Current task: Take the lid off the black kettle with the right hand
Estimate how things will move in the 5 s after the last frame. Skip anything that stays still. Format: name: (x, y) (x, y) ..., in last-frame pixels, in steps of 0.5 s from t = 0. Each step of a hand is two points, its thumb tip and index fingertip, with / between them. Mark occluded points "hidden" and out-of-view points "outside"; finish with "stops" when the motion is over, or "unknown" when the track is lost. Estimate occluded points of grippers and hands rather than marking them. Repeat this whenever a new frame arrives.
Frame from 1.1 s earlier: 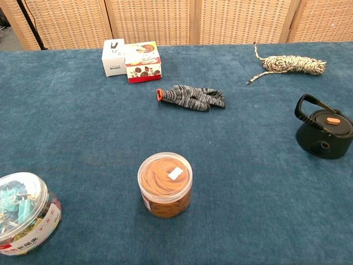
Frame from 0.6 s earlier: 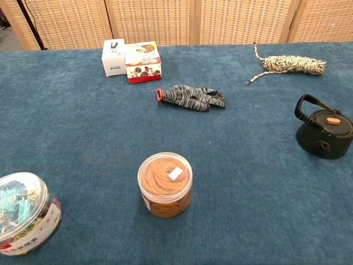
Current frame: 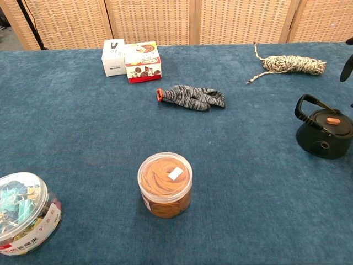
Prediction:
black kettle lid with orange tab: (332, 123) (332, 123) (332, 123) (332, 123) (332, 123) (332, 123) (332, 123) (332, 122) (334, 121) (336, 118) (337, 108)
five-fingered robot hand: (352, 105)/(343, 79) (338, 118)/(334, 95) (338, 120)/(333, 103) (335, 123)/(330, 109) (333, 126)/(328, 112) (331, 127)/(328, 113) (330, 128)/(328, 114) (330, 128)/(328, 115) (333, 126)/(330, 114) (334, 122)/(331, 110) (336, 110)/(333, 99)

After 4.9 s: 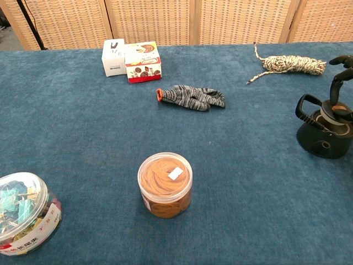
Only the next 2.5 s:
black kettle lid with orange tab: (337, 112) (336, 91) (331, 89) (319, 108) stops
five-fingered robot hand: (336, 115)/(333, 104) (336, 92)/(333, 81) (329, 89)/(326, 79) (323, 97)/(315, 87) (324, 86)/(313, 70) outside

